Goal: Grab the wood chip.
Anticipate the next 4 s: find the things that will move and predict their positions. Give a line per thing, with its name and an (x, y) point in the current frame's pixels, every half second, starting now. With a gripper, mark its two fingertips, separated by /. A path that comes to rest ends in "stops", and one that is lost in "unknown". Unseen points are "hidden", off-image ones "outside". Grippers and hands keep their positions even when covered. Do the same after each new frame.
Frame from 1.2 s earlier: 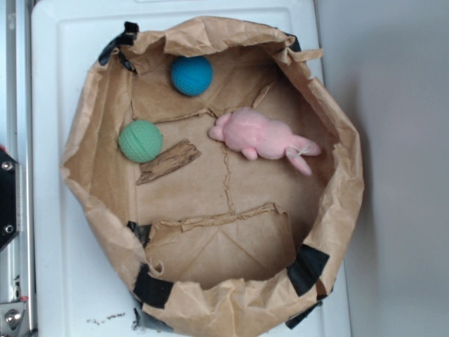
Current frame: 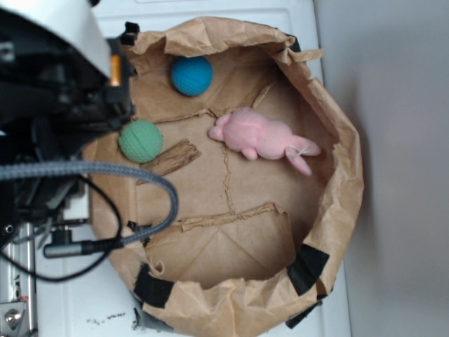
robot's right gripper: (66, 97)/(73, 197) (72, 98)/(78, 197) (129, 100)/(139, 184) (174, 95)/(190, 166) (181, 114)/(197, 178) (181, 129)/(196, 187) (177, 155)/(187, 194) (157, 168)/(165, 202) (150, 144)/(159, 183)

